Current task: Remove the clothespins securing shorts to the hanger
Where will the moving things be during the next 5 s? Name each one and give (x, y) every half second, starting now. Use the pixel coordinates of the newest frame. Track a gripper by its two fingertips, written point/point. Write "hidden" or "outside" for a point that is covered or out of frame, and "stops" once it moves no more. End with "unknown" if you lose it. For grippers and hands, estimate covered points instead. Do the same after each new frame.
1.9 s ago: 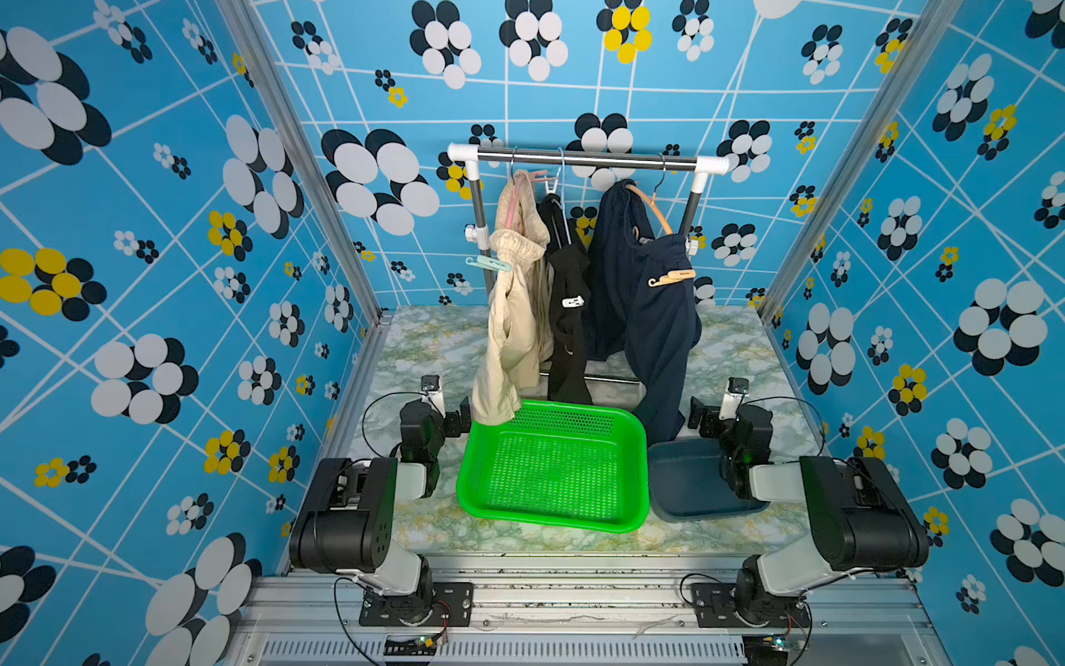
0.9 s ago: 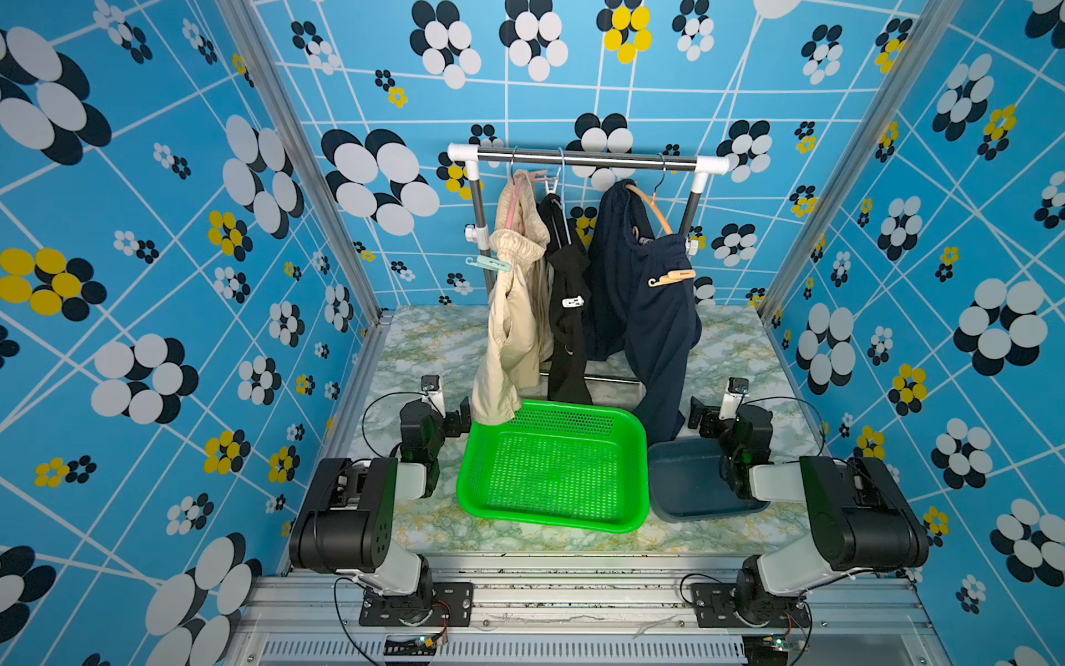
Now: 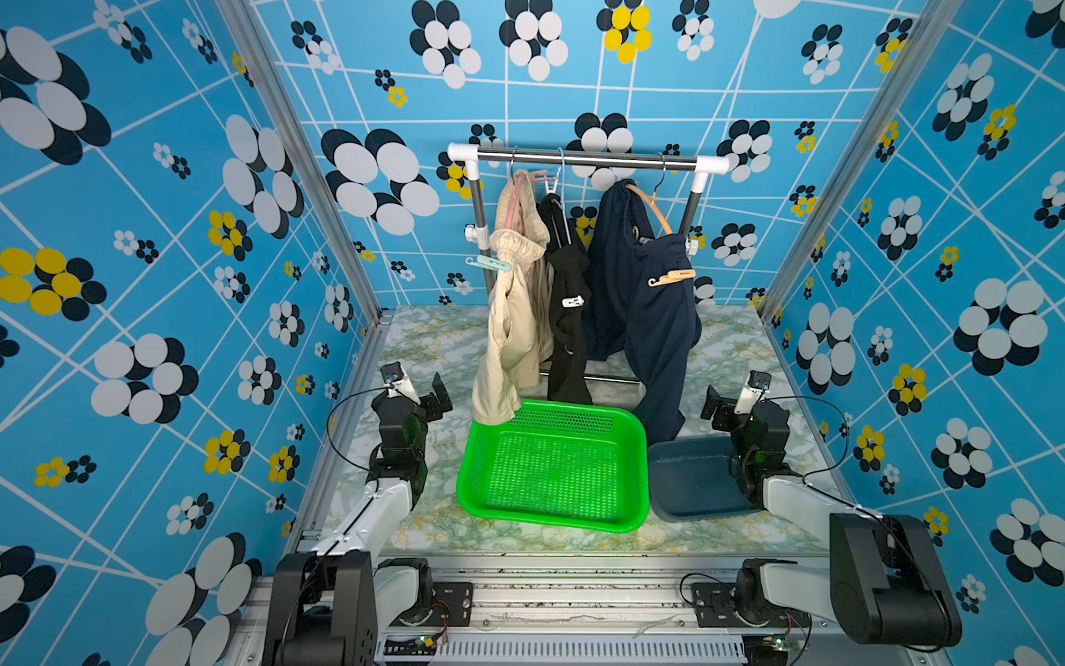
beige shorts: (513, 303) (513, 303) (513, 303) (513, 303) (513, 303) (512, 302) (510, 298) (509, 287) (504, 294) (485, 322) (455, 349)
pink hanger: (509, 210) (509, 210) (509, 210) (509, 210) (509, 210) (509, 209) (509, 206) (504, 195) (493, 204) (467, 231) (431, 260)
teal clothespin: (488, 263) (488, 263) (488, 263) (488, 263) (488, 263) (488, 263) (487, 262) (481, 256) (467, 272) (434, 307) (390, 353)
pink clothespin: (538, 176) (538, 176) (538, 176) (538, 176) (538, 176) (538, 175) (539, 171) (534, 151) (527, 163) (504, 186) (479, 200)
robot's left gripper: (395, 387)/(438, 376) (401, 342)/(448, 331) (464, 301)/(516, 304) (482, 289)/(519, 291) (490, 286)/(507, 287) (501, 281)/(507, 281) (495, 279)/(501, 280) (492, 268)/(498, 269) (479, 284)/(486, 285) (454, 319)/(460, 320) (418, 364)/(425, 365)
robot's right gripper: (710, 388)/(752, 395) (740, 387)/(784, 405) (746, 398)/(786, 418) (745, 399)/(784, 418) (744, 397)/(783, 416) (744, 397)/(783, 416) (741, 392)/(780, 410) (737, 390)/(776, 407) stops

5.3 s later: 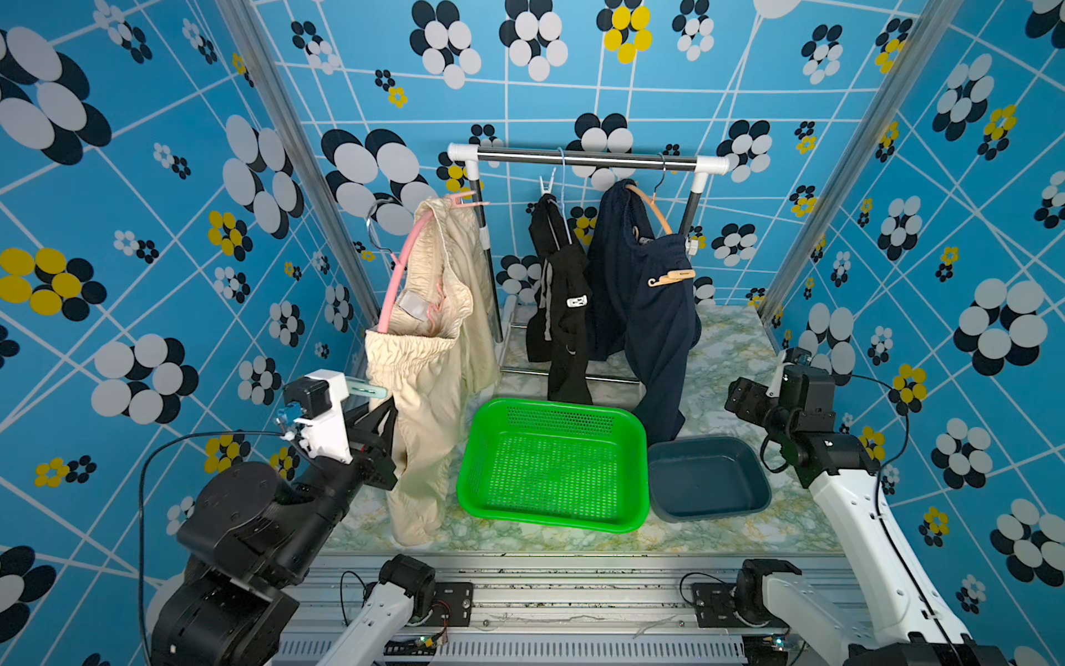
beige shorts: (431, 361) (463, 408) (520, 419) (584, 383) (584, 420) (574, 447) (542, 463) (523, 481) (536, 470) (549, 454) (561, 440)
pink hanger: (404, 276) (423, 323) (499, 341) (571, 298) (575, 362) (565, 403) (542, 424) (535, 448) (550, 424) (573, 398) (596, 375)
teal clothespin: (358, 388) (346, 446) (397, 457) (466, 393) (464, 432) (451, 464) (425, 488) (414, 502) (441, 463) (474, 431) (508, 403)
pink clothespin: (466, 200) (521, 240) (612, 275) (682, 250) (692, 324) (675, 365) (644, 382) (637, 411) (646, 398) (658, 383) (672, 370)
robot's left gripper: (392, 395)/(400, 396) (388, 453)/(395, 457) (438, 483)/(443, 491) (494, 406)/(497, 412) (487, 450)/(491, 458) (470, 472)/(475, 479) (446, 492)/(451, 499) (427, 516)/(432, 524) (450, 481)/(454, 488) (504, 415)/(507, 421) (516, 413)/(519, 419)
robot's right gripper: (731, 386)/(771, 400) (725, 394)/(763, 408) (729, 392)/(766, 406) (734, 392)/(771, 407) (724, 384)/(749, 396) (686, 381)/(704, 387) (624, 392)/(643, 393) (610, 404)/(629, 403) (666, 421)/(696, 421) (715, 417)/(753, 419) (703, 420)/(745, 415)

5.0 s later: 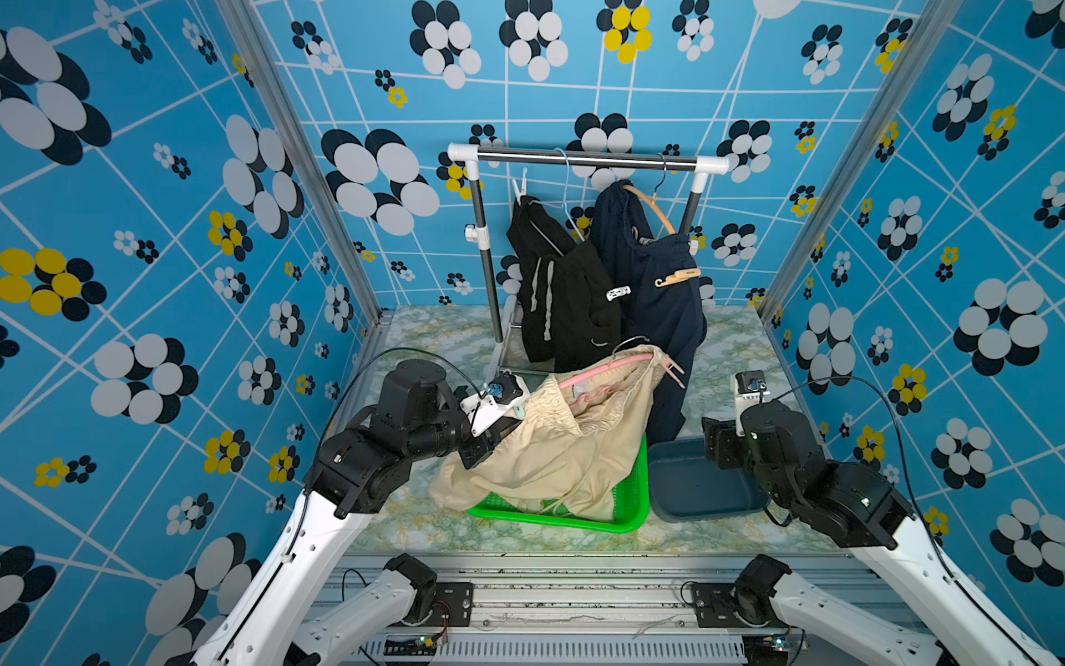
beige shorts: (561, 440) (552, 453) (551, 457) (551, 460) stops
pink hanger: (596, 375) (577, 397) (573, 402) (572, 405) stops
teal clothespin: (508, 403) (486, 432) (483, 437) stops
pink clothespin: (672, 370) (653, 389) (648, 393) (644, 395) (644, 395) (645, 395) (646, 395) hidden hidden hidden hidden
robot's left gripper: (516, 413)/(519, 419) (497, 442)/(500, 448) (494, 452)/(497, 458) (495, 452)/(499, 458) (497, 452)/(500, 458) (497, 452)/(500, 458) (497, 452)/(500, 458) (495, 448)/(498, 453) (490, 450)/(494, 456) (488, 463)/(492, 469) (495, 461)/(498, 467)
robot's right gripper: (703, 420)/(745, 415) (662, 418)/(700, 399) (645, 411)/(675, 389) (640, 412)/(660, 391) (641, 409)/(658, 391) (639, 410)/(653, 396) (644, 408)/(650, 401) (652, 410)/(658, 404) (676, 417)/(684, 414) (699, 475)/(707, 477) (688, 468)/(695, 471)

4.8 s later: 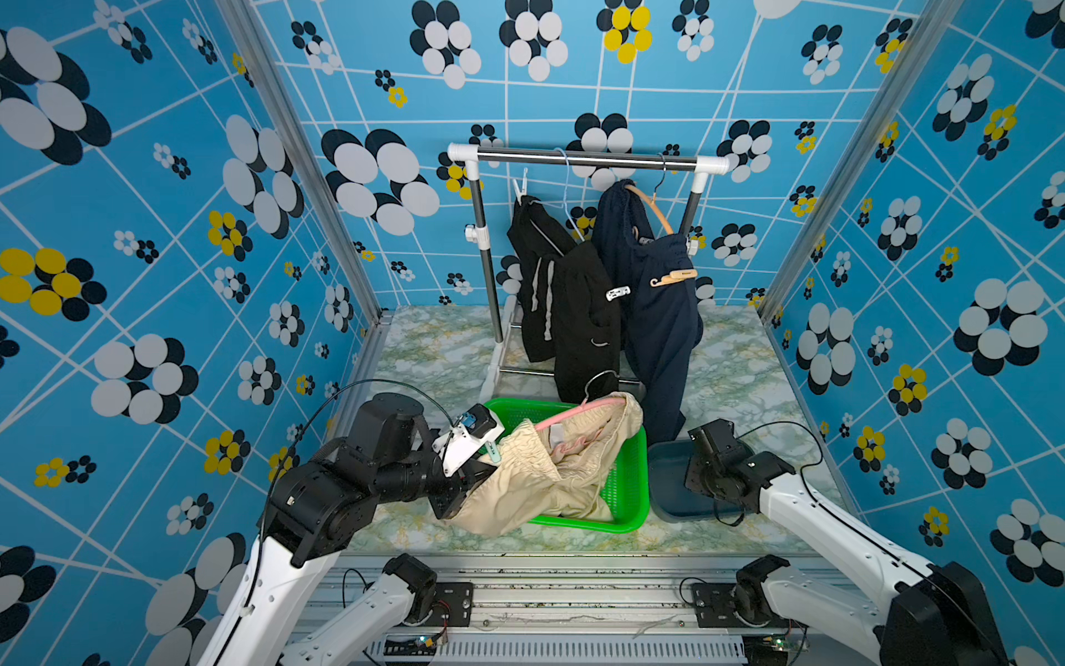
pink hanger: (571, 413) (570, 410) (569, 408) (580, 398) (591, 391) stops
teal clothespin: (481, 446) (485, 442) (487, 440) (501, 430) (519, 421) (523, 417) stops
robot's left gripper: (492, 463)/(495, 469) (497, 459)/(500, 465) (498, 456)/(501, 462) (507, 443)/(511, 449) (527, 435)/(531, 440) (529, 431)/(532, 436) (532, 429)/(536, 434) (527, 416)/(542, 438) (505, 412)/(536, 431) (522, 402)/(544, 401) (537, 408)/(548, 405)
robot's right gripper: (697, 477)/(705, 480) (673, 462)/(680, 465) (670, 448)/(691, 457) (682, 429)/(704, 438) (661, 395)/(681, 396) (621, 371)/(637, 366) (607, 366)/(619, 361) (607, 366)/(608, 365) stops

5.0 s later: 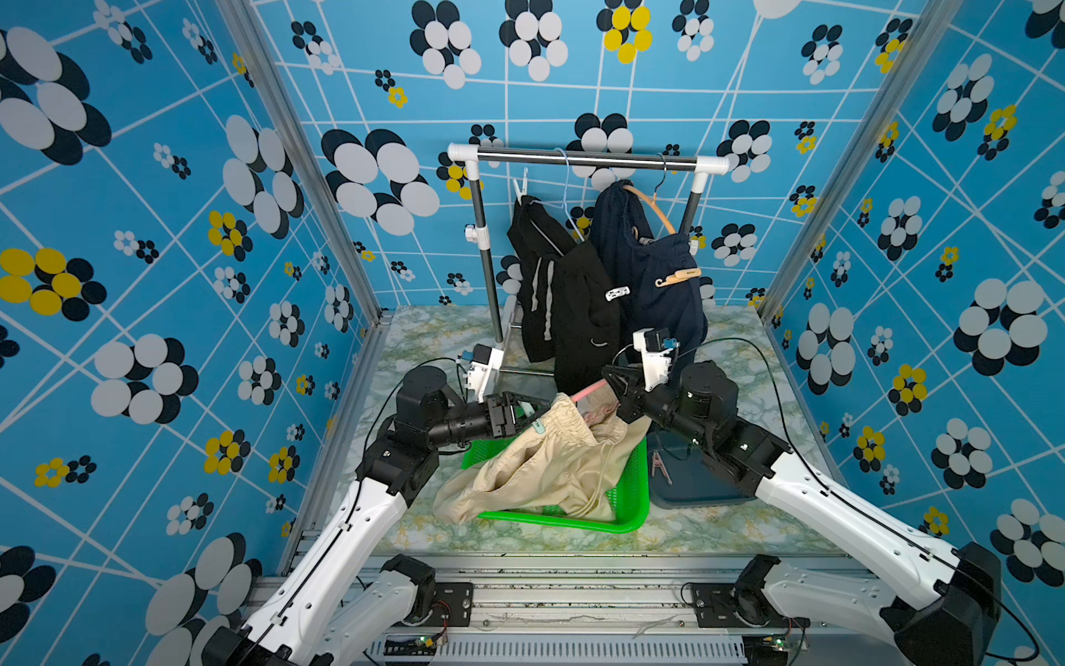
beige shorts: (554, 458) (554, 458) (555, 456) (560, 449) (572, 444) (568, 446) (563, 452) (562, 458) (564, 463) (570, 456) (580, 448)
pink hanger: (594, 388) (594, 388) (598, 387) (617, 384) (634, 382) (626, 386) (610, 392) (605, 401) (611, 408) (618, 395) (620, 386)
teal clothespin: (531, 415) (531, 414) (533, 409) (548, 392) (565, 380) (557, 384) (540, 392) (524, 381) (505, 371) (488, 377) (482, 380)
robot's left gripper: (537, 408)/(548, 405) (540, 405)/(544, 404) (540, 403)/(544, 402) (561, 380)/(565, 379) (579, 367)/(583, 367) (567, 371)/(571, 371) (545, 380)/(548, 379) (528, 364)/(531, 362) (509, 358)/(514, 357) (485, 365)/(492, 365) (482, 368)/(490, 368)
robot's right gripper: (603, 370)/(604, 370) (603, 372)/(604, 372) (605, 372)/(606, 372) (634, 368)/(635, 367) (656, 368)/(657, 368) (646, 374)/(647, 374) (625, 382)/(626, 382) (619, 390)/(620, 390) (624, 394)/(625, 393) (627, 374)/(628, 374) (635, 368)/(636, 368)

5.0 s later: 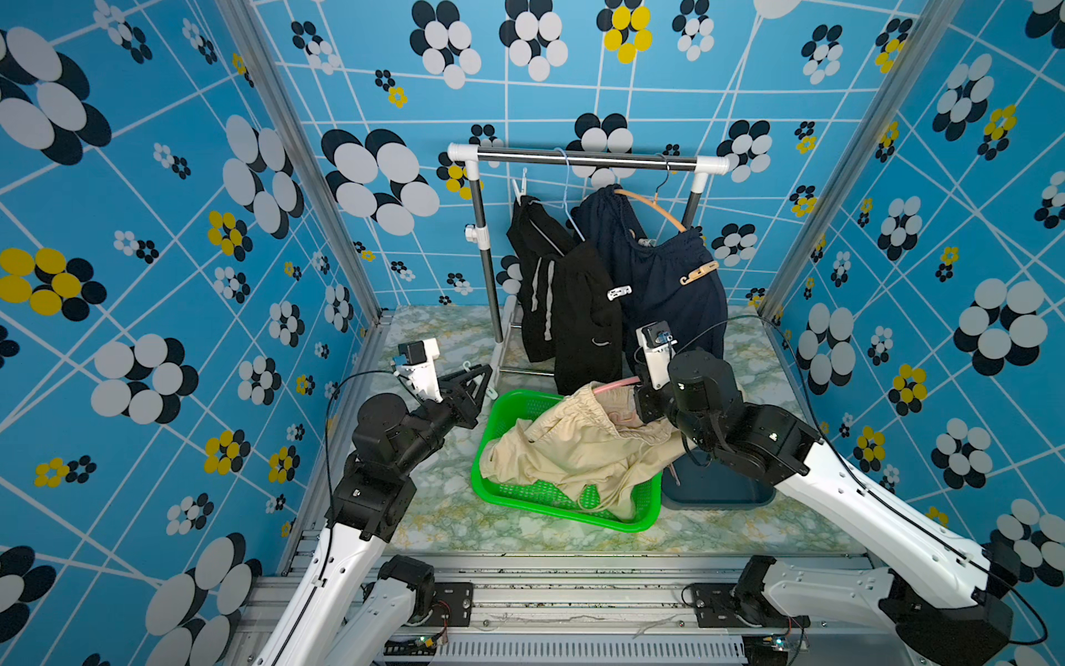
beige shorts: (581, 448) (565, 457) (557, 464) (559, 465) (561, 465) (563, 465) (564, 465) (566, 464) (571, 462) stops
pink hanger: (622, 385) (579, 402) (554, 411) (554, 413) (560, 413) stops
teal clothespin: (483, 380) (478, 380) (477, 381) (493, 387) (516, 394) (526, 394) (535, 393) (539, 393) hidden hidden hidden
robot's left gripper: (482, 368)/(490, 368) (475, 367)/(484, 367) (476, 369)/(484, 369) (488, 376)/(496, 376) (526, 385)/(533, 383) (532, 384)/(539, 382) (538, 383)/(544, 380) (517, 381)/(546, 372) (525, 374)/(555, 370) (539, 374)/(563, 371) (547, 383)/(569, 380)
robot's right gripper: (637, 368)/(638, 367) (588, 383)/(589, 383) (561, 403)/(562, 402) (554, 406)/(566, 400) (544, 407)/(556, 398) (531, 404)/(541, 395) (533, 401)/(537, 398) (566, 403)/(570, 401) (657, 418)/(662, 418) (704, 457)/(710, 459) (707, 468)/(712, 470)

